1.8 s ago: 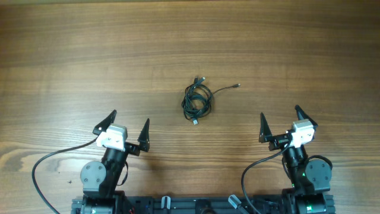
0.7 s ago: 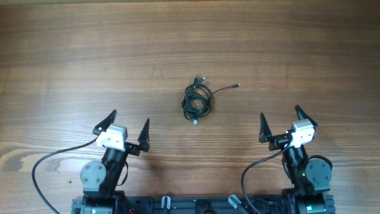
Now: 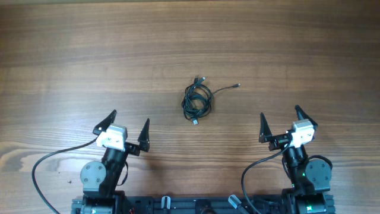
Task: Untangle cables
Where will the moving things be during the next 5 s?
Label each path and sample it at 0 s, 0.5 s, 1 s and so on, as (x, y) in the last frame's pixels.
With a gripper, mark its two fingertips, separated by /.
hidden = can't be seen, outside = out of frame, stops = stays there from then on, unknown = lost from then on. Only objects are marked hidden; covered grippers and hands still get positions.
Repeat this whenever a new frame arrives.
tangled black cables: (198, 100) (198, 100) (198, 100) (198, 100) (198, 100) (198, 100) (215, 107) (229, 113) (231, 113) (235, 113) (235, 113)
robot's left gripper: (116, 111)/(147, 119) (115, 115)/(144, 118) (115, 110)/(144, 109) (122, 100)/(150, 99) (160, 100)/(183, 92) (185, 112)/(194, 108) (192, 111)/(192, 111) (221, 114)/(221, 114) (217, 113)/(217, 113) (226, 112)/(226, 112) (224, 109)/(225, 109)
robot's right gripper: (262, 114)/(295, 106) (261, 114)/(291, 109) (258, 110)/(288, 107) (253, 108)/(281, 107) (253, 107)/(281, 106) (253, 107)/(281, 106) (247, 98)/(272, 100) (233, 100)/(250, 107) (235, 107)/(253, 114) (245, 103)/(261, 109) (252, 109)/(255, 110)

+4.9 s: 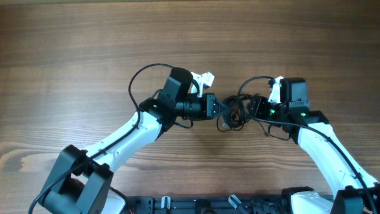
tangled black cables: (236, 112) (230, 116) (224, 120) (220, 123) (218, 124) (212, 123) (207, 121) (214, 124) (220, 126) stops
robot's left gripper: (228, 110)/(228, 110) (187, 112)/(187, 112) (208, 115)/(209, 115) (206, 121)/(207, 121) (201, 122)/(202, 122) (198, 124)/(198, 124) (166, 102)/(171, 101) (166, 113)/(176, 110) (198, 124)/(199, 124) (201, 125)/(210, 124) (207, 128)/(215, 127)
robot's right gripper: (249, 105)/(256, 108) (261, 113)/(261, 113) (239, 105)/(250, 110) (234, 116)/(247, 123) (237, 121)/(250, 127) (246, 122)/(247, 123) (255, 103)/(255, 103) (255, 106)/(268, 116) (250, 108)/(264, 117) (239, 111)/(253, 117) (239, 114)/(253, 120)

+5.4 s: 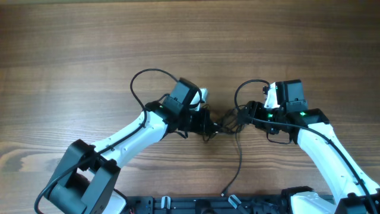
tangled black cables: (221, 126) (226, 97) (218, 102) (212, 105) (205, 113) (215, 115) stops
robot's left gripper: (212, 125)/(212, 125) (222, 99)/(222, 99) (216, 100)/(216, 100) (203, 94)/(204, 94) (182, 103)/(182, 103) (209, 104)/(209, 104) (203, 101)/(207, 102) (191, 109)/(198, 110) (190, 107)/(203, 108) (176, 106)/(190, 106) (186, 109)/(196, 110)
robot's right gripper: (238, 114)/(253, 120) (234, 107)/(248, 113) (232, 101)/(244, 107) (252, 107)/(254, 108) (238, 94)/(250, 99) (209, 111)/(220, 109) (216, 112)/(216, 112) (233, 114)/(233, 114) (216, 114)/(216, 114) stops

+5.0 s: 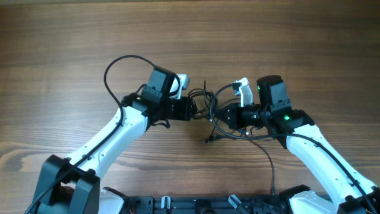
tangled black cables: (214, 113) (216, 112) (228, 116) (220, 112) (215, 110) (215, 110) (215, 110) (217, 112) (221, 115) (225, 118) (228, 121)
robot's left gripper: (186, 109)/(196, 110) (193, 104)/(193, 104) (207, 108)/(207, 108) (176, 110)/(176, 110) (177, 97)/(197, 98) (197, 88)/(211, 86) (203, 90)/(212, 89) (207, 91)/(211, 90) (214, 89)/(214, 89) (214, 101)/(214, 101) (224, 109)/(224, 109)
robot's right gripper: (216, 114)/(216, 114) (219, 102)/(241, 103) (221, 101)/(239, 106) (246, 102)/(270, 113) (229, 116)/(252, 118) (228, 114)/(252, 118) (228, 114)/(252, 117) (228, 113)/(252, 117) (225, 101)/(249, 103) (217, 105)/(232, 105) (223, 106)/(227, 106)

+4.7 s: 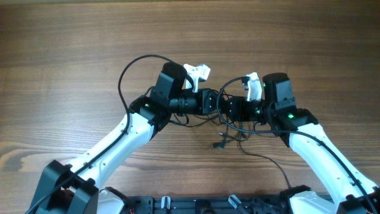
tangled black cables: (227, 119) (229, 122) (229, 122) (227, 122) (226, 122) (227, 122) (228, 123) (230, 123) stops
robot's left gripper: (224, 101)/(224, 101) (206, 117)/(206, 117) (204, 114)/(205, 114) (212, 112)/(216, 112) (205, 110)/(211, 109) (216, 107)/(216, 107) (220, 106)/(220, 106) (227, 108)/(228, 108) (203, 121)/(203, 121) (203, 116)/(203, 116) (204, 117)/(204, 117)
robot's right gripper: (221, 106)/(229, 105) (229, 113)/(230, 113) (233, 108)/(234, 109) (227, 110)/(227, 111) (226, 110)/(227, 111) (225, 111)/(230, 112) (226, 111)/(229, 112) (227, 111)/(228, 111) (238, 120)/(239, 120) (248, 109)/(259, 114) (230, 115)/(235, 116)

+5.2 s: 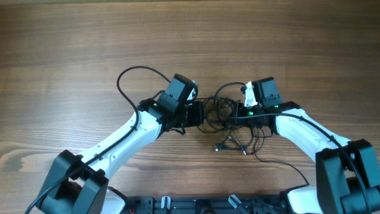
tangled black cables: (230, 122) (228, 123) (226, 124) (217, 124) (213, 127) (213, 130) (211, 130) (205, 128) (204, 125) (202, 117) (195, 83)
robot's left gripper: (204, 117)/(204, 117) (207, 118)/(215, 118) (210, 113)/(211, 113) (207, 105)/(207, 105) (204, 110)/(204, 110) (209, 116)/(209, 116) (205, 117)/(205, 117) (185, 118)/(196, 116) (161, 111)/(183, 108) (181, 119)/(182, 119) (157, 33)/(157, 33)
robot's right gripper: (230, 117)/(232, 117) (218, 114)/(219, 114) (216, 115)/(217, 115) (220, 105)/(236, 108) (220, 114)/(235, 112) (217, 118)/(233, 119) (214, 118)/(234, 118) (226, 117)/(249, 123) (229, 119)/(253, 126) (229, 119)/(253, 126) (246, 114)/(269, 126)

